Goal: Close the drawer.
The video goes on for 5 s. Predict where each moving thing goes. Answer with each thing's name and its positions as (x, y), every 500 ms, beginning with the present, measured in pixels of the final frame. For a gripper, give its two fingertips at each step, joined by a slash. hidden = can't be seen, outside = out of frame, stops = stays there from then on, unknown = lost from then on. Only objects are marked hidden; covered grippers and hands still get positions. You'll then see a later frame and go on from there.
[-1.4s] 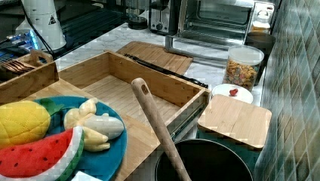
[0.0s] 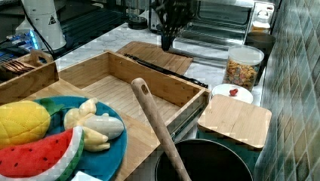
wooden drawer with black handle: (137, 95) (136, 95) (135, 96) (135, 96) (129, 99) (122, 104) (115, 108) (103, 115) (88, 124) (76, 131) (76, 131)
black robot gripper: (164, 50)/(167, 50) (162, 57)/(165, 57) (160, 64)/(164, 64) (166, 64)/(170, 65) (157, 67)/(160, 68) (142, 72)/(145, 73) (127, 77)/(130, 78) (112, 82)/(115, 84) (97, 89)/(100, 90) (85, 94)/(89, 95) (85, 94)/(89, 95)

